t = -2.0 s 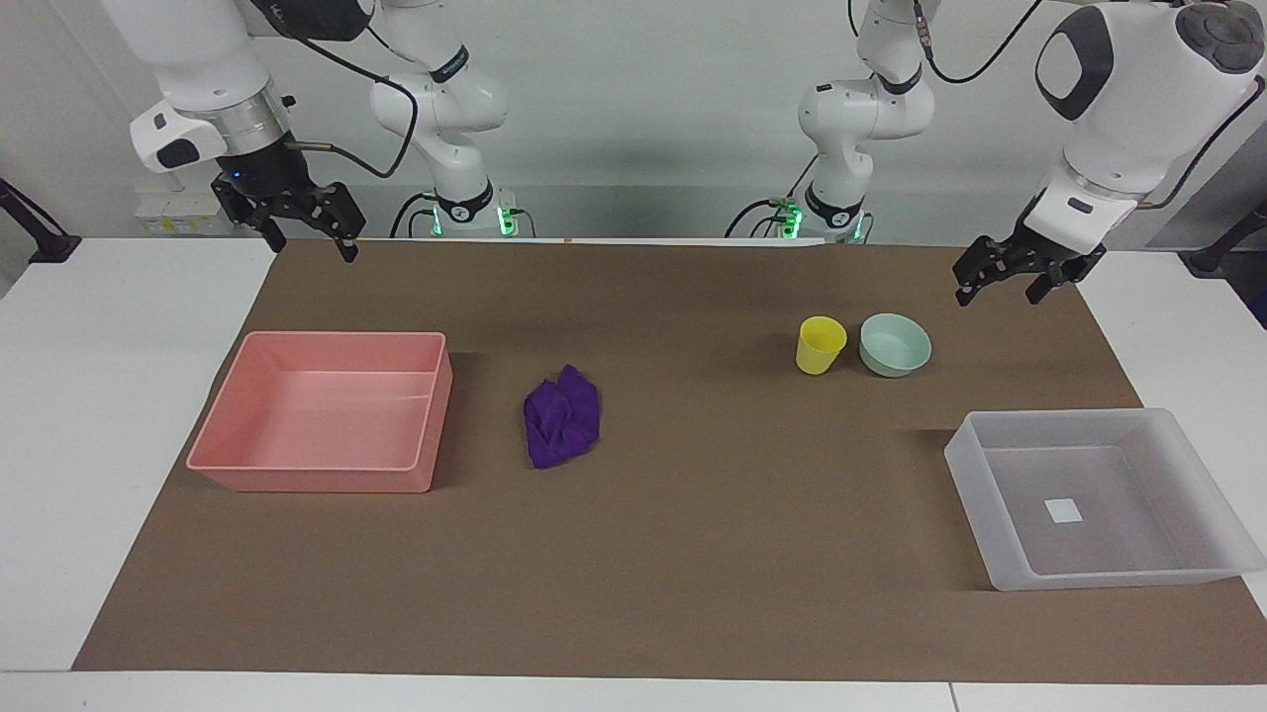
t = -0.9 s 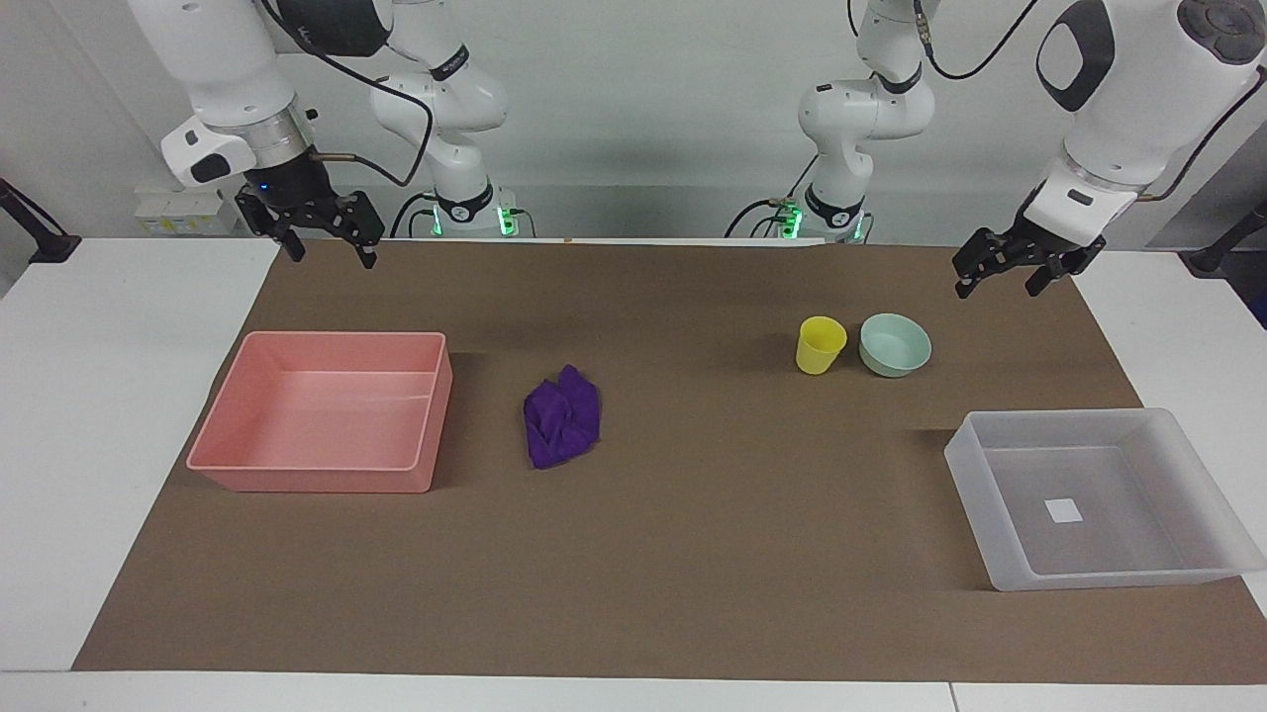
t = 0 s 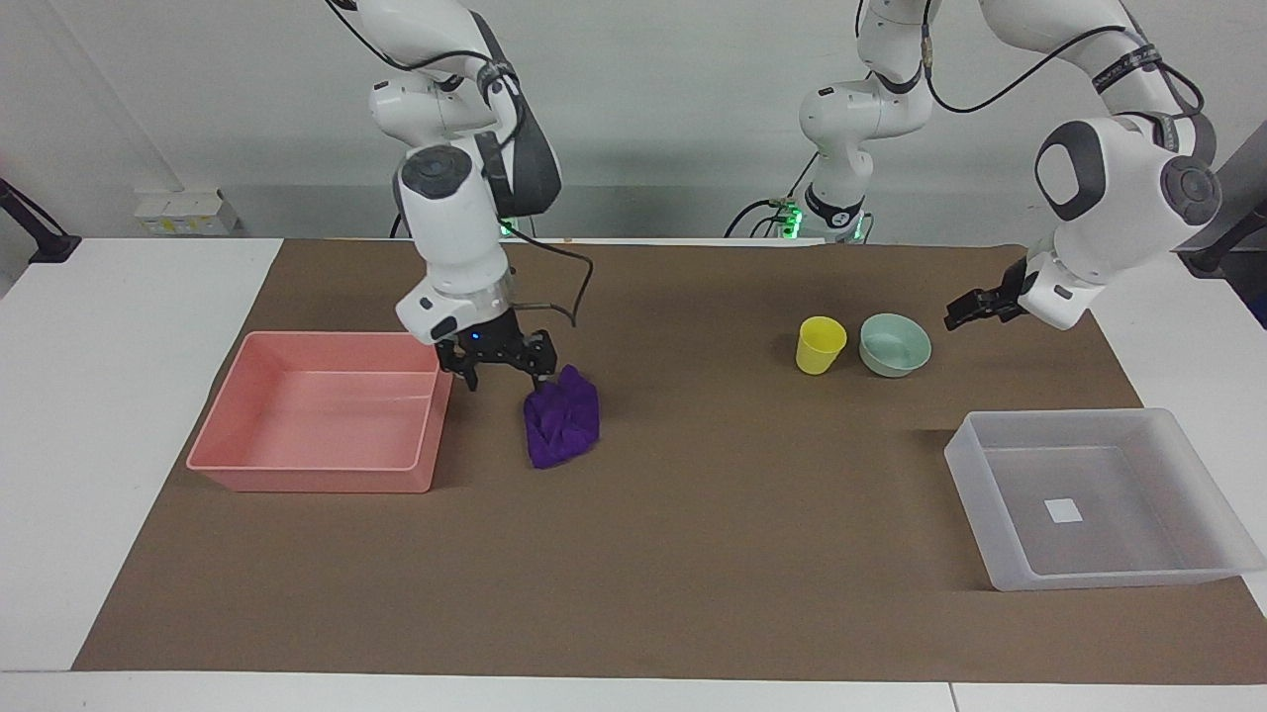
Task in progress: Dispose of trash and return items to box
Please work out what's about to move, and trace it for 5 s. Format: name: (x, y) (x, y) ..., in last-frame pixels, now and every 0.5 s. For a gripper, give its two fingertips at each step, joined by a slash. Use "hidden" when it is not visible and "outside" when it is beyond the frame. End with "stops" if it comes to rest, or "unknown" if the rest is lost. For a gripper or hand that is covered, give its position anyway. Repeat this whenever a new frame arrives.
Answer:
purple cloth: (562, 417) (562, 417) (564, 420) (566, 421) (489, 353) (345, 369) (356, 408) (370, 417) stops
pale green bowl: (895, 344) (895, 344) (895, 340) (913, 327) (1035, 340) (1108, 433) (1097, 453) (1045, 490) stops
robot's left gripper: (950, 326)/(999, 319) (917, 334)/(958, 335) (905, 343)/(918, 343) (935, 333)/(936, 333) (1057, 337)/(1058, 338) (1133, 436)/(1134, 435) (1112, 450)/(1113, 449) (1061, 484)/(1069, 482) (1051, 459)/(1097, 455) (958, 348)/(1009, 352) (858, 338)/(905, 343)
robot's right gripper: (480, 389)/(540, 390) (534, 418)/(588, 416) (544, 419)/(572, 418) (557, 415)/(563, 415) (484, 343)/(491, 343) (329, 355)/(336, 356) (347, 406)/(354, 407) (326, 402)/(376, 404) (325, 352)/(388, 358) (282, 274)/(351, 284) (260, 213)/(327, 225)

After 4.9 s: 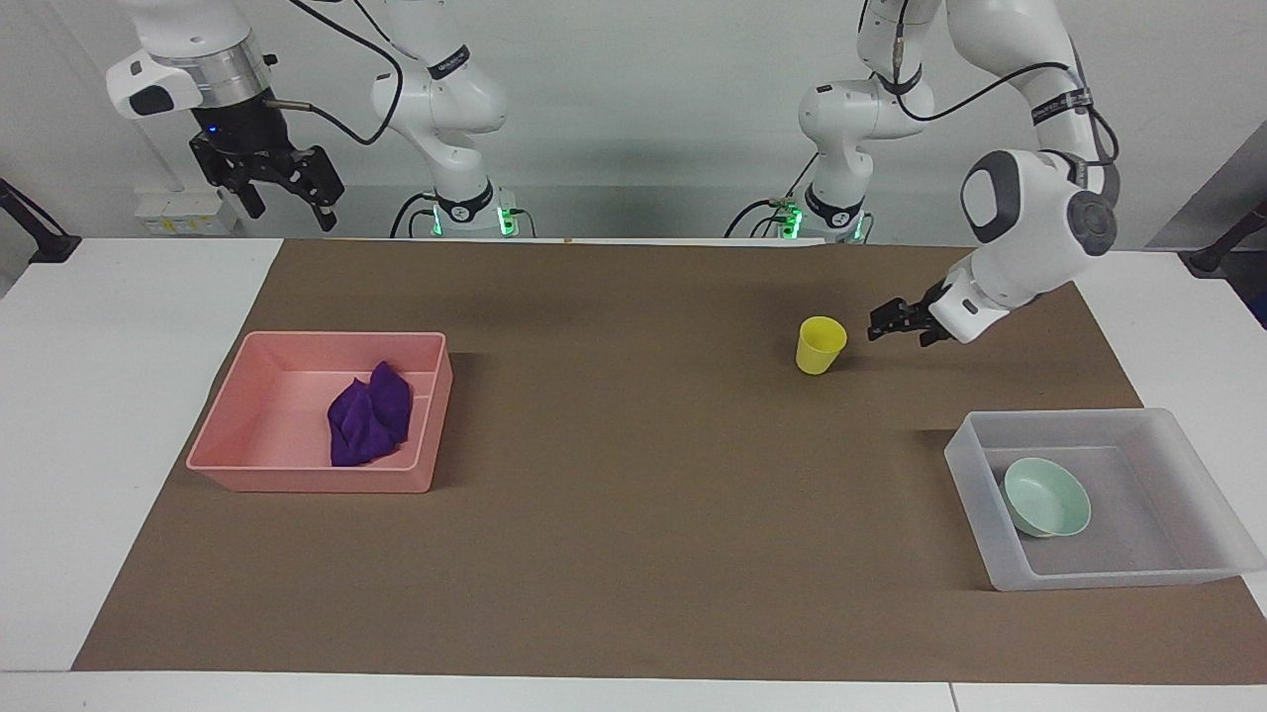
yellow cup: (820, 344) (820, 344) (824, 344) (899, 328) (1029, 368) (1075, 453) (1047, 474) stops
robot's left gripper: (874, 338)/(921, 343) (831, 335)/(875, 341) (841, 343)/(844, 343) (895, 327)/(897, 326) (1060, 327)/(1062, 326) (1089, 445)/(1091, 444) (1063, 462)/(1064, 461) (1058, 468)/(1087, 453) (1070, 367)/(1119, 355) (1023, 298)/(1079, 291) (1008, 286)/(1067, 278)
robot's right gripper: (261, 214)/(328, 226) (278, 228)/(344, 238) (281, 234)/(349, 242) (283, 235)/(350, 242) (283, 235)/(350, 243) (283, 235)/(350, 243) (283, 235)/(350, 243) (283, 235)/(350, 243) (283, 234)/(351, 242) (281, 224)/(349, 231) (280, 224)/(348, 231)

